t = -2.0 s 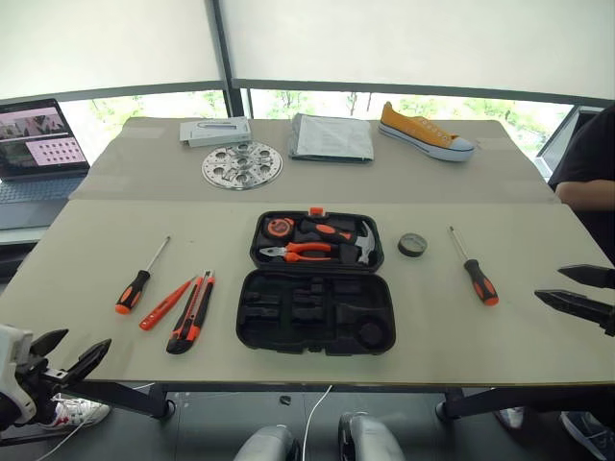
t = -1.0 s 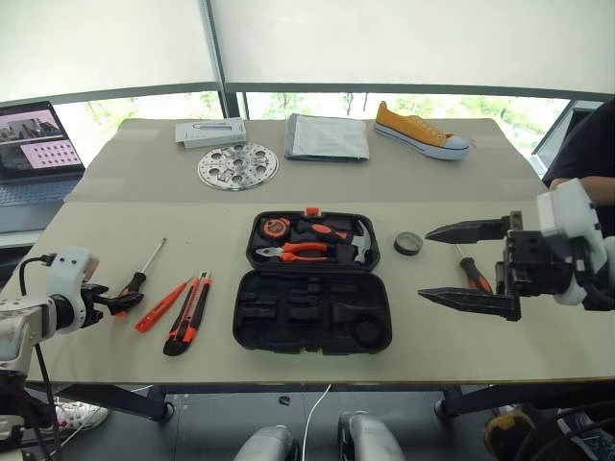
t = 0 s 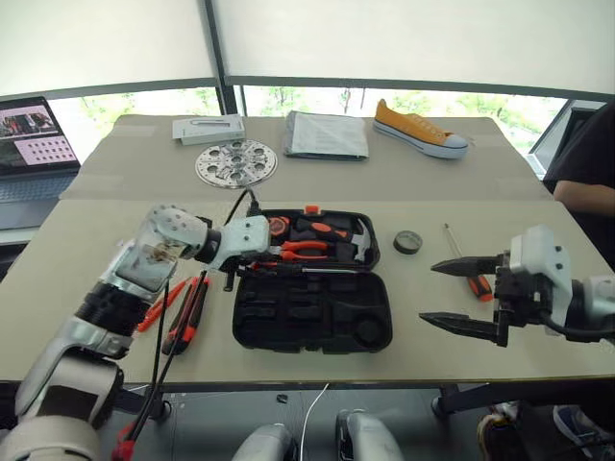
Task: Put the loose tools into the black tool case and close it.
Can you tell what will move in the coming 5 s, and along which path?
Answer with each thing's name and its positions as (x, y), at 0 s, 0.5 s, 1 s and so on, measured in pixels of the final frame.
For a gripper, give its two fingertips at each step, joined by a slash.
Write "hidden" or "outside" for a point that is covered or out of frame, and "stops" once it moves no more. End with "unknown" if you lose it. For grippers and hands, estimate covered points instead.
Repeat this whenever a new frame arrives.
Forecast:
black and orange flathead screwdriver: (296, 270) (300, 288) (298, 290) (299, 290) (299, 291) (299, 291) (299, 285) (300, 278) (301, 277) (304, 278) (298, 279)
orange voltage tester pen: (161, 305) (164, 304) (163, 304) (165, 304) (165, 304) (165, 303) (166, 303) (168, 302) (170, 301) (173, 300) (166, 304)
left gripper: (276, 266)/(280, 273) (280, 280)/(282, 293) (286, 284)/(289, 292) (286, 284)/(288, 293) (286, 285)/(286, 294) (285, 286)/(284, 296) (287, 282)/(286, 292) (289, 276)/(287, 288) (292, 275)/(293, 283) (296, 275)/(295, 282) (307, 243)/(307, 273)
right gripper: (430, 268)/(419, 315) (431, 271)/(417, 317) (430, 266)/(416, 313) (430, 262)/(414, 309) (430, 260)/(413, 307) (430, 258)/(411, 304) (428, 258)/(410, 304) (427, 258)/(409, 304) (426, 259)/(406, 305) (424, 261)/(405, 306) (459, 278)/(447, 297)

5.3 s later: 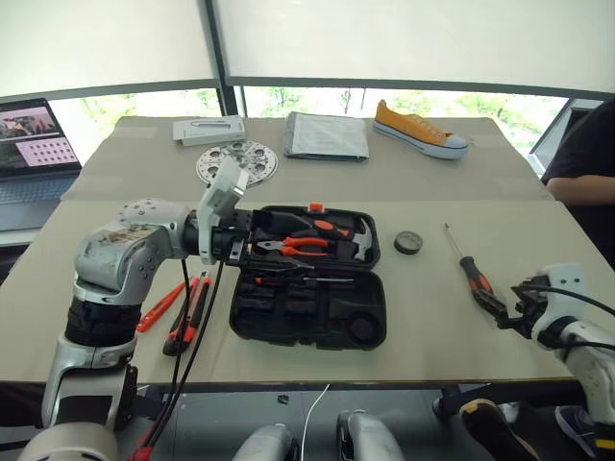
black and orange Phillips screwdriver: (473, 270) (425, 274) (367, 281) (320, 287) (325, 289) (325, 290) stops
left gripper: (313, 225)/(314, 267) (290, 242)/(291, 286) (260, 261)/(261, 305) (236, 274)/(237, 320) (239, 268)/(242, 313) (241, 264)/(244, 308) (241, 263)/(245, 307) (241, 264)/(246, 308) (239, 268)/(243, 313) stops
right gripper: (480, 288)/(473, 292) (442, 285)/(437, 294) (392, 282)/(391, 297) (352, 279)/(354, 299) (363, 282)/(363, 302) (354, 266)/(347, 302) (331, 273)/(325, 295) (315, 284)/(312, 292) stops

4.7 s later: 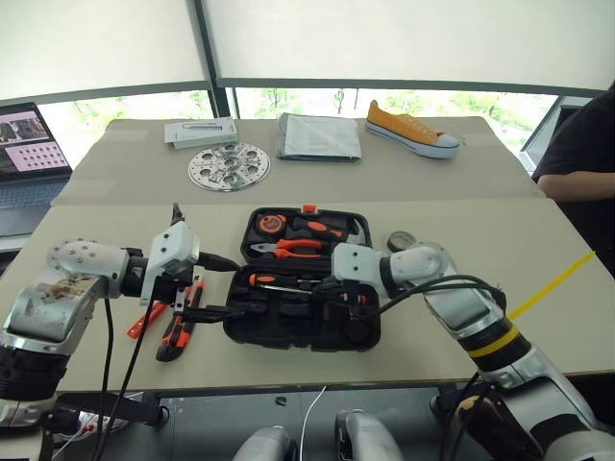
orange voltage tester pen: (154, 313) (155, 312) (145, 316) (163, 304) (150, 313) (177, 266) (237, 260) (278, 293) (270, 299) stops
left gripper: (241, 269)/(245, 313) (243, 269)/(248, 313) (183, 275)/(202, 309) (90, 316)/(124, 342) (132, 296)/(159, 320) (170, 256)/(184, 271) (234, 255)/(237, 265) (272, 290)/(270, 299) (267, 293)/(264, 305) (271, 292)/(266, 305) (274, 292)/(269, 305)
right gripper: (314, 286)/(312, 294) (316, 290)/(314, 296) (335, 242)/(335, 281) (338, 255)/(339, 308) (337, 258)/(335, 311) (358, 270)/(354, 323) (373, 278)/(365, 332) (369, 280)/(359, 334) (367, 275)/(355, 328) (368, 278)/(355, 330) (368, 281)/(355, 332)

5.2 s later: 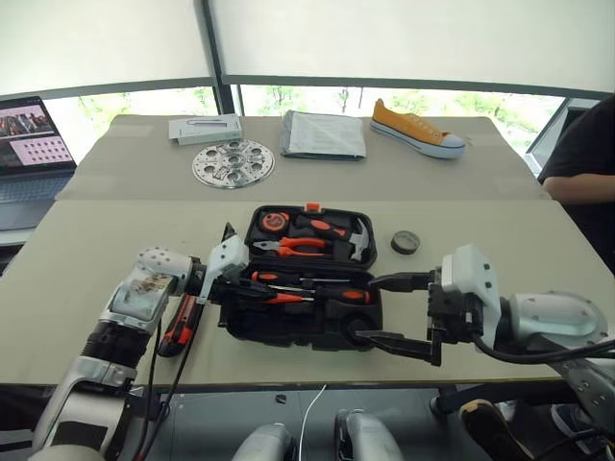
orange voltage tester pen: (273, 298) (273, 299) (272, 299) (273, 299) (270, 300) (266, 301) (261, 302) (262, 302) (266, 301) stops
orange and black utility knife: (184, 316) (184, 317) (183, 318) (184, 317) (202, 314) (232, 310) (261, 307) (275, 321) (280, 323) stops
black tape roll: (405, 242) (405, 244) (404, 243) (404, 244) (401, 243) (396, 242) (392, 240) (393, 240) (396, 241) stops
left gripper: (276, 292)/(270, 305) (276, 293)/(270, 307) (251, 275)/(256, 294) (169, 306)/(195, 327) (150, 326)/(177, 349) (193, 313)/(206, 339) (236, 299)/(234, 329) (261, 302)/(255, 339) (268, 289)/(261, 336) (270, 285)/(258, 324) (269, 293)/(262, 316)
right gripper: (368, 282)/(356, 333) (367, 284)/(355, 335) (357, 279)/(348, 328) (336, 274)/(333, 325) (332, 278)/(331, 330) (342, 285)/(339, 338) (352, 292)/(346, 346) (356, 295)/(348, 348) stops

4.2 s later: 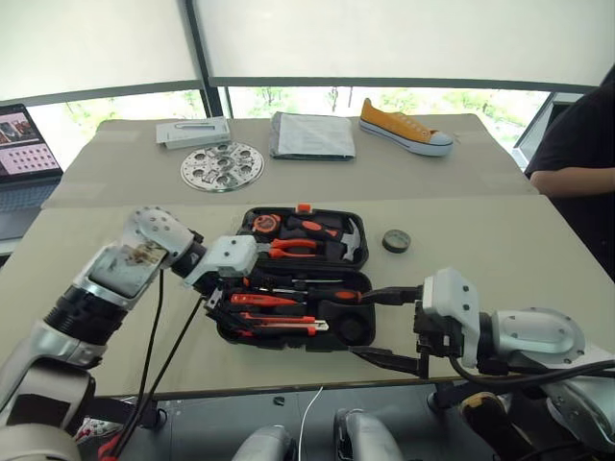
left gripper: (271, 280)/(256, 329) (270, 289)/(259, 321) (269, 297)/(263, 312) (276, 310)/(272, 317) (275, 315)/(270, 322) (273, 319)/(269, 327) (272, 316)/(267, 327) (272, 284)/(266, 312) (277, 231)/(280, 275) (274, 249)/(274, 295) (276, 249)/(274, 295)
right gripper: (360, 296)/(349, 349) (360, 295)/(348, 348) (360, 295)/(347, 348) (359, 295)/(347, 348) (360, 297)/(348, 350) (360, 299)/(348, 351) (368, 297)/(355, 348) (404, 278)/(388, 323) (417, 229)/(399, 259) (396, 232)/(386, 250) (396, 229)/(387, 245)

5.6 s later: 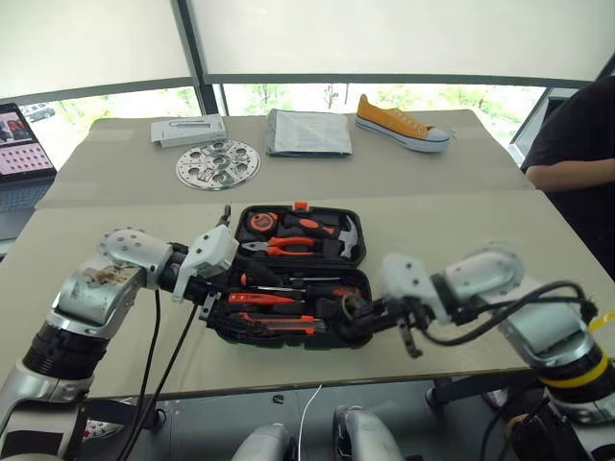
black and orange flathead screwdriver: (281, 279) (284, 279) (283, 279) (284, 279) (291, 295) (292, 303) (290, 303) (290, 304) (293, 297) (296, 282) (298, 271)
black and orange Phillips screwdriver: (318, 292) (322, 292) (321, 292) (322, 293) (330, 306) (332, 314) (330, 313) (329, 314) (332, 307) (335, 291) (336, 279)
orange voltage tester pen: (262, 300) (266, 300) (265, 300) (266, 300) (273, 318) (275, 327) (273, 328) (273, 328) (277, 319) (282, 303) (283, 290)
orange and black utility knife: (276, 325) (279, 325) (278, 325) (279, 325) (290, 345) (293, 356) (291, 356) (290, 356) (294, 346) (299, 327) (301, 312)
black tape roll: (355, 308) (354, 327) (353, 327) (353, 327) (368, 341) (373, 349) (371, 348) (370, 349) (371, 340) (373, 321) (372, 307)
black tool case: (296, 278) (300, 278) (299, 278) (300, 278) (308, 293) (311, 301) (309, 301) (309, 301) (311, 291) (314, 271) (316, 255)
left gripper: (284, 282)/(274, 333) (281, 285)/(268, 337) (245, 260)/(249, 302) (231, 278)/(231, 295) (231, 302)/(230, 309) (220, 298)/(225, 310) (222, 260)/(235, 273) (248, 250)/(253, 257) (242, 243)/(242, 250) (242, 229)/(243, 236) (242, 220)/(242, 228)
right gripper: (352, 309)/(344, 329) (345, 321)/(352, 344) (370, 275)/(367, 303) (379, 284)/(376, 295) (389, 304)/(388, 311) (404, 293)/(397, 308) (400, 257)/(388, 275) (369, 250)/(365, 256) (374, 241)/(371, 247) (381, 225)/(378, 232) (387, 220)/(385, 227)

